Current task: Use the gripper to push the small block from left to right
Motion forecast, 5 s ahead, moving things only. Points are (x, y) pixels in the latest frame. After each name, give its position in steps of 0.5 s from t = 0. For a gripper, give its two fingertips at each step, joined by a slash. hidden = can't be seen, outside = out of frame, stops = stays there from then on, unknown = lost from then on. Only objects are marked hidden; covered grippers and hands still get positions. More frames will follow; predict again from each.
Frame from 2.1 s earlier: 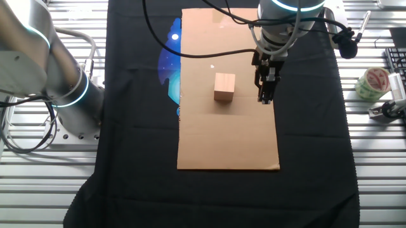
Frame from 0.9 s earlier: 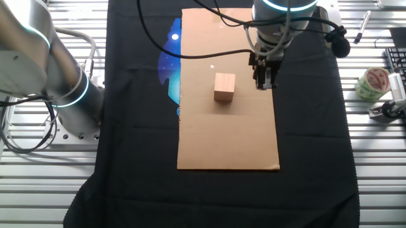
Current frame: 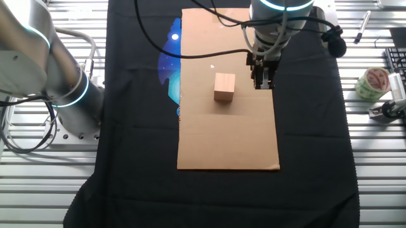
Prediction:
gripper: (258, 86)/(258, 86) (254, 89)/(254, 89) (250, 92)/(250, 92) (245, 94)/(245, 94) (241, 95)/(241, 95) (239, 96)/(239, 96) (237, 97)/(237, 97) stops

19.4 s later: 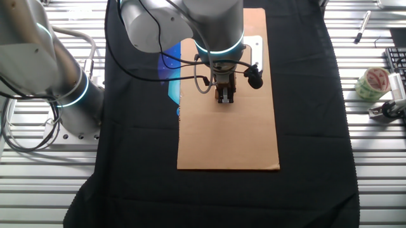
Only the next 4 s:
gripper: (229, 97)/(229, 97) (229, 96)/(229, 96) (229, 96)/(229, 96) (229, 96)/(229, 96) (229, 96)/(229, 96) (230, 97)/(230, 97) (231, 95)/(231, 95) (231, 88)/(231, 88) (231, 83)/(231, 83)

